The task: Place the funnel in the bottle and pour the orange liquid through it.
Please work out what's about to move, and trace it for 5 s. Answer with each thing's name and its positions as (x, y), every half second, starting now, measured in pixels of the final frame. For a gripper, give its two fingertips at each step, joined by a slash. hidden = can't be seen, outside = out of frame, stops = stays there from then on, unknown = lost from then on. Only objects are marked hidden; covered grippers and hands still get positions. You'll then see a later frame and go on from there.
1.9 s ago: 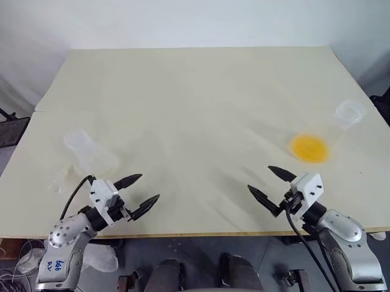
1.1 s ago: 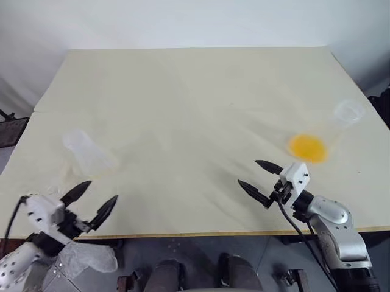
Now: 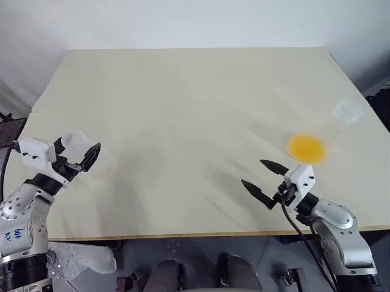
translucent conical flask: (90, 155) (122, 143) (175, 142) (228, 163) (240, 169) stops
clear funnel: (57, 178) hidden hidden (57, 170) (55, 167) (63, 172) (70, 175) (70, 175) hidden hidden (55, 172)
left gripper: (69, 134)/(101, 142) (114, 124)/(137, 134) (175, 121)/(190, 138) (238, 141)/(244, 164) (252, 150)/(258, 173) (258, 148)/(260, 179) (236, 138)/(238, 166) (210, 98)/(222, 123) (155, 97)/(176, 116) (137, 68)/(164, 83) (119, 40)/(152, 50)
right gripper: (241, 179)/(260, 160) (246, 179)/(266, 160) (257, 184)/(276, 163) (268, 189)/(288, 166) (267, 193)/(289, 171) (272, 192)/(296, 171) (275, 186)/(300, 164) (275, 183)/(299, 160) (274, 181)/(292, 159) (272, 179)/(290, 156) (270, 176)/(288, 153)

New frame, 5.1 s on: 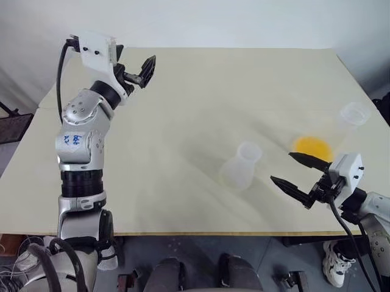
clear funnel: (55, 172) hidden (49, 176) (49, 176) (49, 176) (49, 176) (49, 176) (49, 176) (49, 176) (49, 174) (78, 140)
left gripper: (124, 45)/(155, 55) (77, 10)/(121, 20) (77, 73)/(109, 82) (52, 138)/(79, 145) (27, 168)/(55, 173) (14, 178)/(39, 183) (0, 188)/(24, 192) (14, 185)/(36, 189) (32, 178)/(48, 180) (51, 171)/(55, 171) (83, 136)/(86, 137)
right gripper: (270, 176)/(288, 153) (269, 178)/(288, 156) (268, 179)/(286, 157) (267, 180)/(284, 158) (267, 183)/(282, 158) (270, 186)/(280, 156) (274, 190)/(278, 153) (275, 189)/(280, 153) (276, 189)/(283, 152) (277, 188)/(285, 152) (273, 189)/(282, 156)

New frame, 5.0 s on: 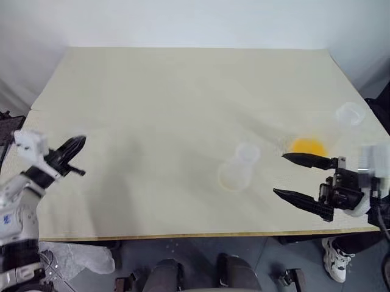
clear funnel: (78, 140) (157, 90) (218, 91) (239, 116) (242, 124) (241, 125) (242, 128) (246, 132) (249, 137) (252, 143) (253, 145)
left gripper: (83, 136)/(86, 137) (159, 88)/(162, 91) (217, 91)/(218, 94) (237, 116)/(236, 119) (241, 126)/(240, 129) (241, 127)/(239, 131) (241, 129)/(239, 133) (245, 130)/(240, 138) (250, 128)/(238, 147) (255, 127)/(236, 155) (250, 109)/(234, 144)
right gripper: (273, 189)/(282, 156) (264, 197)/(277, 170) (264, 201)/(280, 176) (264, 197)/(282, 171) (262, 202)/(277, 173) (261, 202)/(276, 172) (261, 199)/(277, 170) (262, 197)/(278, 168) (263, 196)/(279, 167) (265, 194)/(280, 166) (269, 193)/(286, 166)

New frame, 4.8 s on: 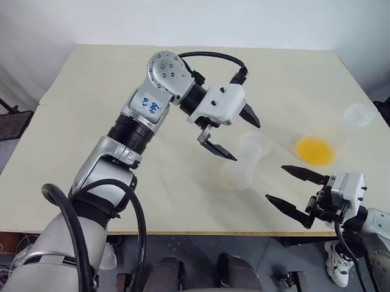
large clear plastic bottle: (325, 133) (325, 133) (325, 133) (325, 133) (325, 133) (325, 133) (326, 132) (328, 130) (327, 125) (314, 118) (308, 110)
left gripper: (260, 128)/(238, 161) (235, 80)/(227, 120) (181, 142)/(183, 169) (185, 144)/(188, 172) (187, 145)/(191, 174) (185, 144)/(191, 173) (183, 144)/(189, 173) (183, 145)/(189, 174) (185, 144)/(190, 173) (191, 142)/(192, 172) (196, 144)/(195, 174)
right gripper: (265, 195)/(281, 167) (275, 192)/(293, 165) (288, 191)/(308, 167) (314, 186)/(348, 174) (333, 164)/(370, 160) (332, 135)/(366, 134) (328, 116)/(360, 115) (328, 109)/(355, 108) (318, 107)/(341, 101) (286, 114)/(308, 94) (270, 119)/(284, 94)

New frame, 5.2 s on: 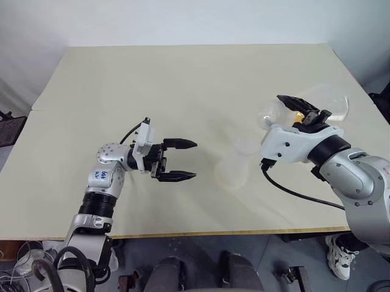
large clear plastic bottle: (308, 106) (301, 106) (303, 101) (305, 96) (303, 94) (302, 95) (301, 94) (301, 93) (300, 93) (300, 92) (300, 89)
left gripper: (197, 145)/(197, 175) (199, 145)/(197, 175) (199, 145)/(198, 174) (199, 141)/(199, 170) (194, 140)/(194, 170) (190, 143)/(190, 172) stops
right gripper: (267, 120)/(277, 96) (260, 131)/(263, 103) (261, 135)/(262, 105) (261, 133)/(261, 103) (261, 133)/(260, 102) (260, 133)/(258, 103) stops

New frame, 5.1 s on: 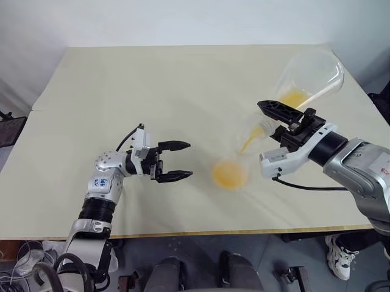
large clear plastic bottle: (300, 89) (299, 88) (298, 88) (296, 89) (297, 83) (298, 80) (296, 80) (321, 84) (355, 105) (349, 117) (343, 130)
left gripper: (191, 145)/(193, 173) (192, 145)/(194, 172) (193, 144)/(196, 172) (194, 144)/(197, 172) (194, 144)/(197, 172) (195, 144)/(198, 172) (195, 143)/(198, 170) (195, 141)/(198, 169) (196, 141)/(199, 169) (193, 139)/(198, 165) (190, 137)/(196, 162)
right gripper: (261, 131)/(257, 103) (261, 131)/(256, 103) (261, 132)/(255, 105) (260, 133)/(253, 106) (262, 130)/(254, 105) (262, 130)/(253, 105) (260, 125)/(254, 97) (297, 99)/(308, 83) (357, 80)/(386, 85) (346, 87)/(379, 84) (335, 94)/(373, 84)

